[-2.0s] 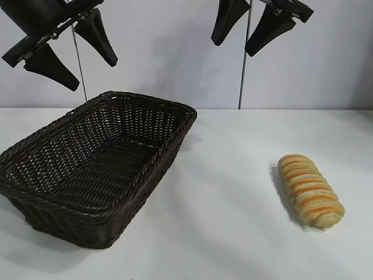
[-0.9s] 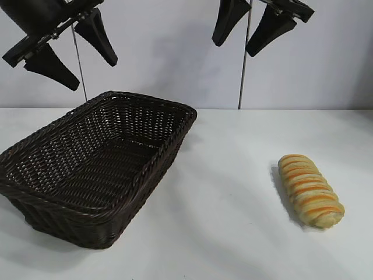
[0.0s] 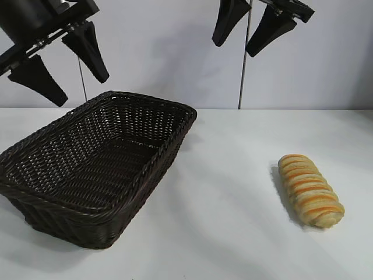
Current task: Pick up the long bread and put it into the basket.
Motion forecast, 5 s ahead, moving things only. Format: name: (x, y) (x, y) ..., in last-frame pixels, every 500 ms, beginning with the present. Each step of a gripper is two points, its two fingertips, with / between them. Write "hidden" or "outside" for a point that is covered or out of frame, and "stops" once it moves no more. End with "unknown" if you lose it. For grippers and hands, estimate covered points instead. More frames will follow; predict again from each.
dark brown wicker basket: (94, 167) (94, 167) (94, 167) (94, 167) (94, 167) (94, 167) (95, 167) (99, 163) (111, 149) (136, 159) (142, 162)
left gripper: (63, 103)/(105, 80) (15, 119)/(66, 90) (0, 139)/(30, 109) (0, 171)/(25, 137) (0, 169)/(34, 131) (1, 198)/(38, 155) (13, 243)/(54, 201) (31, 215)/(45, 199) (25, 189)/(37, 175) (50, 169)/(61, 162) (62, 164)/(73, 158)

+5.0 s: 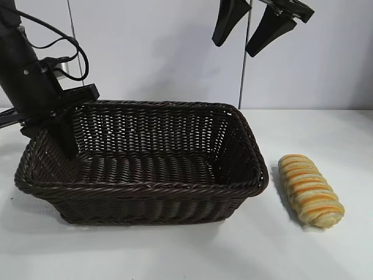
dark brown wicker basket: (143, 163) (151, 169) (152, 169) (154, 163) (155, 159) (155, 155) (156, 155) (155, 155) (155, 157) (155, 160) (155, 160)
left gripper: (63, 163)/(73, 157) (71, 173)/(82, 167) (72, 174)/(83, 168) (77, 168)/(87, 162) (79, 164)/(89, 158) (80, 160)/(91, 154) (80, 160)/(91, 154) (79, 161)/(90, 154) (71, 151)/(96, 142) (60, 135)/(107, 121) (64, 97)/(111, 77)

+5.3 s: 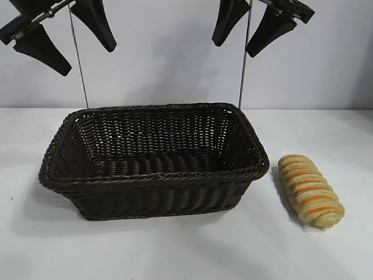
long striped bread: (310, 191) (310, 191) (310, 191) (310, 191) (310, 191) (310, 191) (309, 191) (310, 168) (308, 103) (233, 87) (184, 130)
right gripper: (216, 44)/(249, 55) (232, 51)/(266, 57) (254, 57)/(289, 56) (277, 64)/(312, 60) (284, 104)/(321, 100) (292, 178)/(332, 175) (293, 190)/(326, 185) (299, 169)/(321, 161) (297, 104)/(318, 96) (223, 90)/(244, 84) (177, 132)/(195, 124)

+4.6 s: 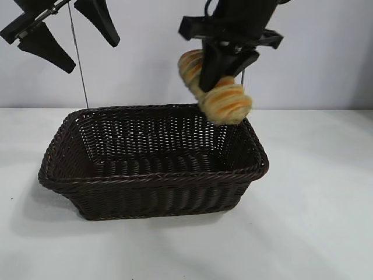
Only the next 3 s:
long striped bread: (214, 87) (177, 139) (163, 161) (162, 164) stops
right gripper: (205, 91)/(225, 85) (171, 139)/(190, 131) (162, 117)/(194, 110) (189, 77)/(225, 82) (207, 56)/(244, 68) stops

